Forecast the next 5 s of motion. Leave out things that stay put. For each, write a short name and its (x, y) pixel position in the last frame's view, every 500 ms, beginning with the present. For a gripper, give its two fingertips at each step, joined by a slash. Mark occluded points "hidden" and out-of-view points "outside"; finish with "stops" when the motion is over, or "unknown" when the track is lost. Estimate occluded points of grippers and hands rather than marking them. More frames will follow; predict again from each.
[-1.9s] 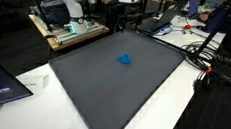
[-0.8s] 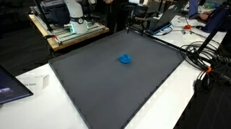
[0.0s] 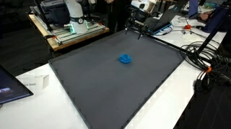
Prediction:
gripper: (127, 34)/(138, 39) (128, 36)/(139, 41) (129, 39)/(140, 45) (130, 40)/(142, 46) (130, 41)/(143, 46) (128, 41)/(142, 45) (126, 42)/(140, 46) (125, 47)/(139, 50) (125, 52)/(140, 54) (126, 56)/(140, 56) (124, 58)/(138, 58)

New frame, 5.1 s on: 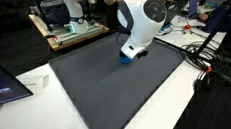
gripper: (124, 58)/(137, 58) (123, 61)/(136, 60) (121, 63)/(134, 60) (120, 64)/(133, 60) (117, 65)/(129, 60) (114, 64)/(125, 57) (113, 59)/(122, 51) (110, 54)/(119, 45) (110, 47)/(121, 41) (109, 42)/(121, 38) (108, 34)/(121, 32)

